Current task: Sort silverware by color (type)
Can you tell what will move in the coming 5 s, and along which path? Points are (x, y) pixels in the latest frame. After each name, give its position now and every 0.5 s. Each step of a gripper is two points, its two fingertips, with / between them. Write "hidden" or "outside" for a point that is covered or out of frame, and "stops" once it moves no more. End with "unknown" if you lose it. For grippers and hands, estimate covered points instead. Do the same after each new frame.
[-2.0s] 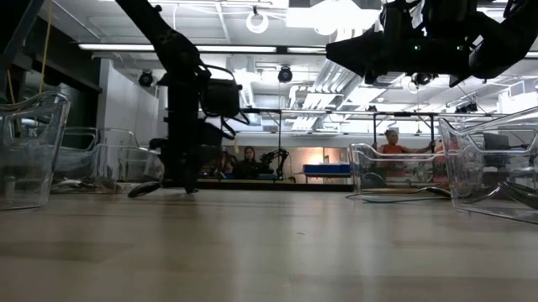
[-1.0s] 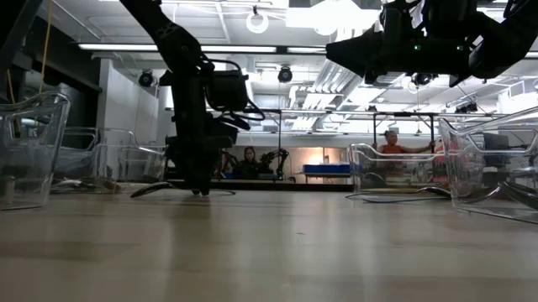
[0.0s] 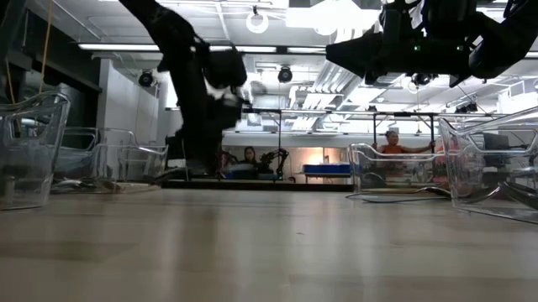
blue spoon: (193, 174) (203, 115) (213, 57) (213, 57) (214, 57) (237, 81) (256, 93) (264, 96) (263, 98) (275, 94) (296, 86)
robot's left gripper: (211, 175)/(211, 175) (247, 55)/(247, 54) (223, 37)/(223, 37) (223, 36)/(223, 36) (223, 37)/(223, 37) (248, 53)/(248, 53) (271, 81)/(271, 81) (274, 79)/(274, 79) (273, 81)/(274, 79) (259, 84)/(261, 81) (218, 45)/(218, 39)
robot's right gripper: (325, 51)/(325, 57) (325, 52)/(325, 58) (326, 49)/(325, 55) (326, 49)/(325, 55) (325, 56)/(327, 61) (289, 57)/(288, 63) (271, 54)/(270, 61) (269, 56)/(269, 62) (269, 61)/(269, 61) (271, 66)/(271, 66) (297, 55)/(297, 55)

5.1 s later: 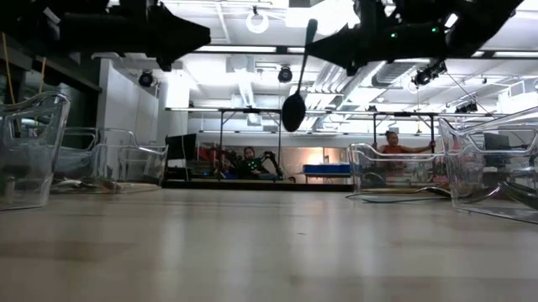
blue spoon: (300, 84) (303, 81) (354, 49) (455, 29) (511, 74) (522, 138) (523, 156) (517, 190) (513, 213) stops
robot's right gripper: (304, 50)/(304, 50) (309, 46)/(309, 46) (326, 6)/(326, 6) outside outside outside outside outside outside outside (324, 55)/(324, 58)

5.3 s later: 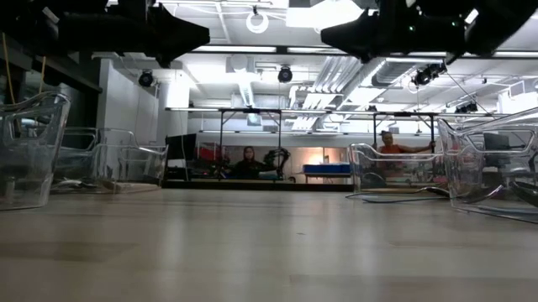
robot's right gripper: (320, 34)/(320, 38) (325, 33)/(324, 38) (325, 32)/(324, 38) (359, 132)/(362, 133) (416, 153)/(418, 157) (462, 153)/(461, 158) (437, 179)/(436, 179) (430, 185)/(429, 187) (434, 187)/(441, 187) (434, 198)/(440, 197) (435, 198)/(438, 198)

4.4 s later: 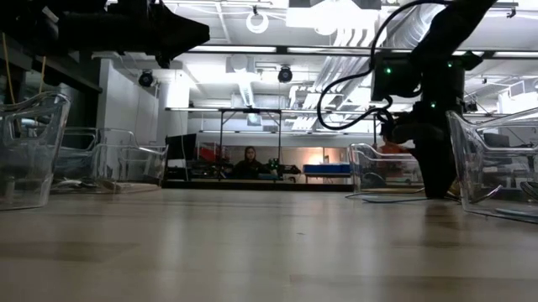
blue spoon: (435, 198) (435, 198) (435, 198) (435, 198) (435, 198) (438, 198) (440, 198) (347, 155) (302, 115) (289, 75) (282, 51)
robot's left gripper: (210, 36)/(210, 30) (210, 36)/(210, 31) (210, 37)/(210, 31) (210, 37)/(210, 31) (210, 37)/(210, 31) (210, 37)/(210, 31) (210, 37)/(210, 31) (210, 38)/(210, 32) (210, 37)/(210, 31) (219, 45)/(219, 39) (230, 42)/(230, 35)
robot's right gripper: (433, 197)/(440, 197) (434, 198)/(438, 198) (437, 198)/(438, 197) (436, 198)/(437, 198) (442, 210)/(443, 208) (442, 210)/(442, 210) (437, 208)/(437, 208) (336, 173)/(336, 173) (283, 101)/(283, 101) (278, 45)/(278, 45) (278, 40)/(278, 40)

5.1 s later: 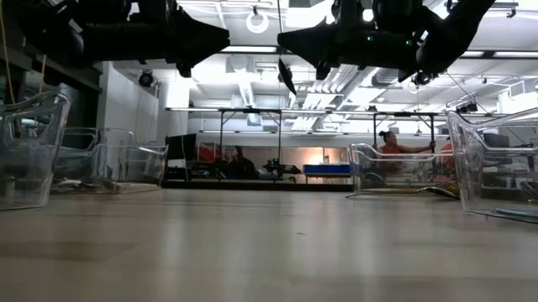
blue spoon: (282, 51) (283, 38) hidden hidden hidden (532, 162) (533, 205) (531, 209) stops
clear plastic bin: (510, 165) (510, 165) (510, 165) (510, 165) (510, 165) (513, 165) (523, 166) stops
robot's right gripper: (278, 40)/(278, 40) (278, 31)/(278, 31) (285, 9)/(285, 9) outside outside outside outside outside (517, 37)/(511, 51) (415, 95)/(423, 94) (341, 121)/(349, 126)

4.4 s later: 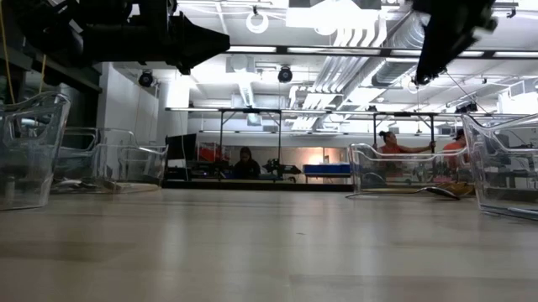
robot's right gripper: (422, 75)/(430, 74) (349, 124)/(358, 128) (330, 119)/(339, 122) (353, 145)/(359, 147) (374, 167)/(374, 167) (376, 187)/(376, 187) (382, 197)/(382, 197) (379, 177)/(379, 177) (409, 154)/(408, 154) (412, 158)/(405, 158) (410, 158)/(401, 158)

